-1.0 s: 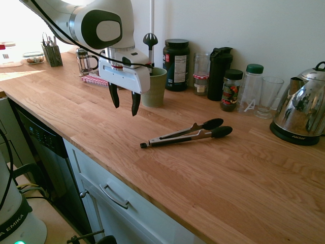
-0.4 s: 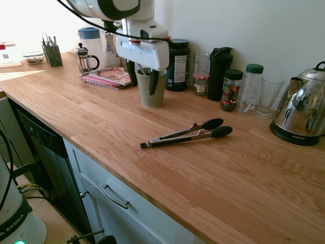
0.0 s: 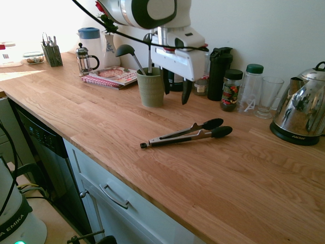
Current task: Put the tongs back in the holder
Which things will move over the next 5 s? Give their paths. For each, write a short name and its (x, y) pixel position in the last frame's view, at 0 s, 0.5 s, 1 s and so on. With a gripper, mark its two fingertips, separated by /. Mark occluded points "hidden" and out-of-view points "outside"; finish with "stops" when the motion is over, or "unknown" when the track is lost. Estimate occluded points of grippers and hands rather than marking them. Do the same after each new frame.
metal tongs with black tips: (193, 133) (193, 133) (193, 133) (191, 132) (192, 133) (198, 104) (189, 64) (176, 40) (163, 23) (160, 35) (161, 50)
gripper: (187, 105)/(172, 95) (198, 125)/(183, 113) (200, 128)/(188, 118) (199, 126)/(191, 120) (198, 124)/(197, 124) (204, 94)/(204, 94) (190, 54)/(190, 54) outside (156, 2)/(156, 2) (159, 26)/(159, 26) (155, 39)/(155, 39)

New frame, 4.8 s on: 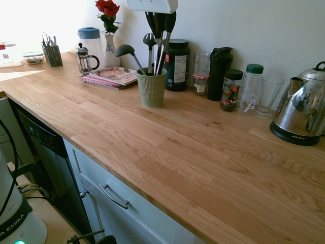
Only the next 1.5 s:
metal tongs with black tips: (160, 48) (161, 54) (163, 60) (164, 64)
gripper: (158, 35)/(158, 35) (153, 42)/(153, 42) (152, 27)/(146, 27) (147, 61)/(133, 59)

